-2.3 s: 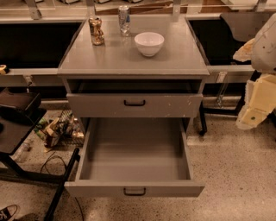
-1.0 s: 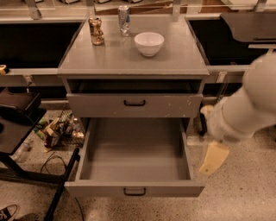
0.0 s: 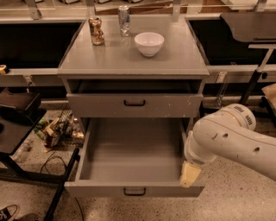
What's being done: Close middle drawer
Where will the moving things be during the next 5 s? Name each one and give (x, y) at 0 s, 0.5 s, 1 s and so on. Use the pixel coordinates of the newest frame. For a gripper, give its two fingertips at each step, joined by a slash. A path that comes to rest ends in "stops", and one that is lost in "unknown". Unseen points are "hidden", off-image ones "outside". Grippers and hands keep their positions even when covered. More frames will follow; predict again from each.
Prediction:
grey drawer with black handle: (135, 155) (135, 155) (135, 155) (135, 155) (135, 155) (135, 154) (135, 153) (135, 151) (135, 147) (136, 144) (136, 140)
robot gripper: (190, 134)/(184, 186) (187, 155)/(180, 199) (183, 193)/(179, 217) (173, 195)/(170, 212) (164, 196)/(162, 207) (157, 198)/(156, 203) (156, 197)/(155, 202) (155, 194)/(153, 199) (153, 188)/(152, 193) (152, 183)/(151, 187) (151, 176)/(149, 180)

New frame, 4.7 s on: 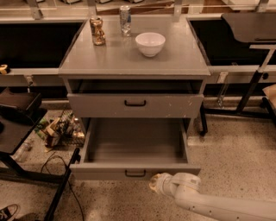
grey drawer with black handle: (136, 142) (136, 138) (137, 134) (137, 130) (138, 128) (137, 127) (137, 124) (136, 121) stops
robot gripper: (151, 181)/(150, 185) (150, 173)/(149, 177) (149, 165)/(148, 169) (148, 158)/(147, 162) (148, 154)/(147, 158) (147, 151)/(146, 155) (146, 145)/(145, 149) (146, 141)/(145, 145) (145, 139)/(144, 143) (145, 139)/(144, 145) (146, 136)/(143, 151)

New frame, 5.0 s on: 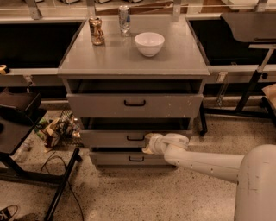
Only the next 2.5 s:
robot gripper: (146, 136)/(143, 151) (148, 131)/(142, 157) (148, 130)/(142, 156) (149, 136)/(145, 150) (154, 147)/(154, 151) (163, 155)/(162, 160)

